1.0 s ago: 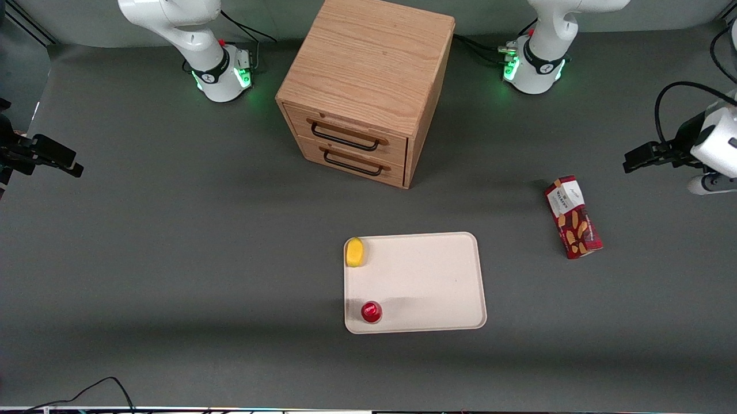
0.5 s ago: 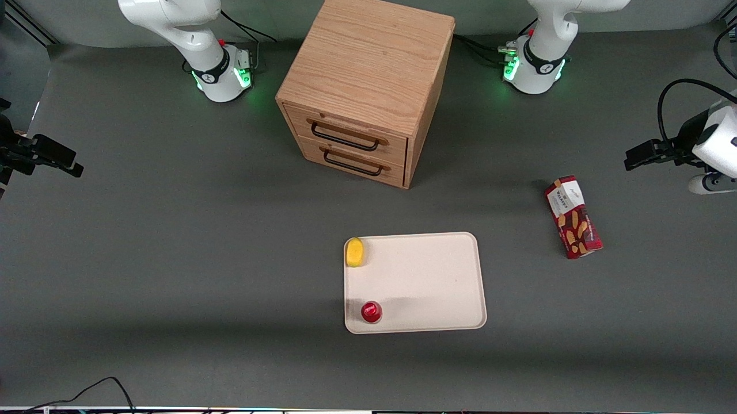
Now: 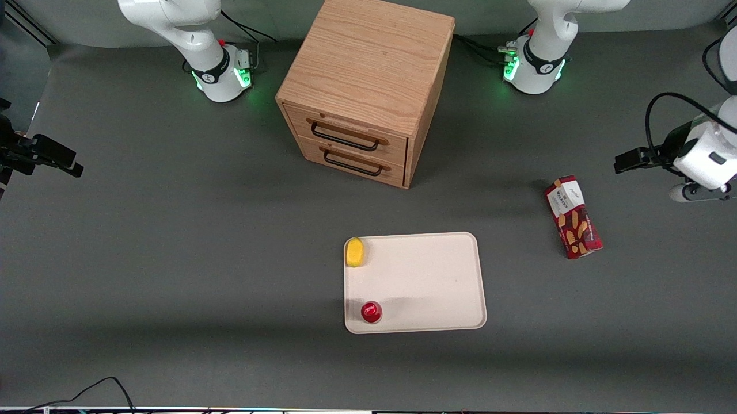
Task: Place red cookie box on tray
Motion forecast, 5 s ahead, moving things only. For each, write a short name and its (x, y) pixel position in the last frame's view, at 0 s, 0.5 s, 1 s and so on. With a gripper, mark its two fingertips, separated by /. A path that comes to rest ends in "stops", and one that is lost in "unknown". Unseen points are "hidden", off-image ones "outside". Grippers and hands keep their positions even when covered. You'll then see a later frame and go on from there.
red cookie box: (573, 217) (573, 217) (573, 217) (573, 216) (567, 211) (525, 224) (469, 260) (463, 271) stops
right gripper: (616, 173)/(615, 164) (596, 193)/(604, 185) (577, 213)/(594, 205) (565, 224)/(586, 217) (560, 218)/(579, 211) (520, 232)/(539, 224) (463, 268)/(480, 261) (456, 278)/(474, 271) (476, 268)/(492, 261) (535, 237)/(541, 228) (586, 210)/(583, 200)

